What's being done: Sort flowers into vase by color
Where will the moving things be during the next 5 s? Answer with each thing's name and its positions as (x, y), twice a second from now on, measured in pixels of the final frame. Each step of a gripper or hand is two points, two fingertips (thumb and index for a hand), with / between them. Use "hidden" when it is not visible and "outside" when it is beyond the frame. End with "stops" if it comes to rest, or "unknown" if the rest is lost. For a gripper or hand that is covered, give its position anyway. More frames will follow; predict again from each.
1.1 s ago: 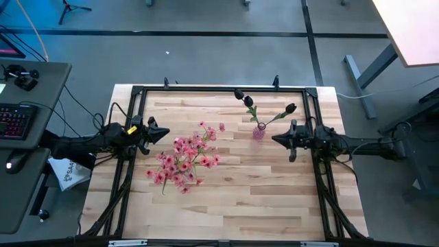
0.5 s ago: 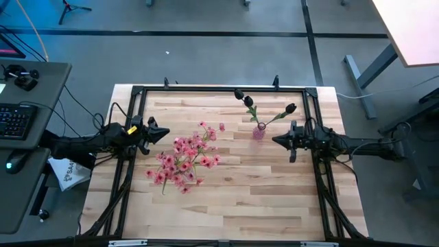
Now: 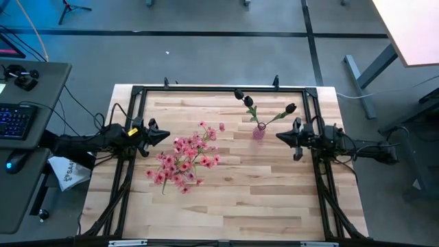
human hand: outside outside outside outside outside outside (0, 206)/(3, 199) (1, 179)/(9, 168) (1, 164)/(12, 150) stops
robot's left gripper: (170, 134)/(170, 134) (170, 134)/(170, 134) (173, 140)/(173, 140) stops

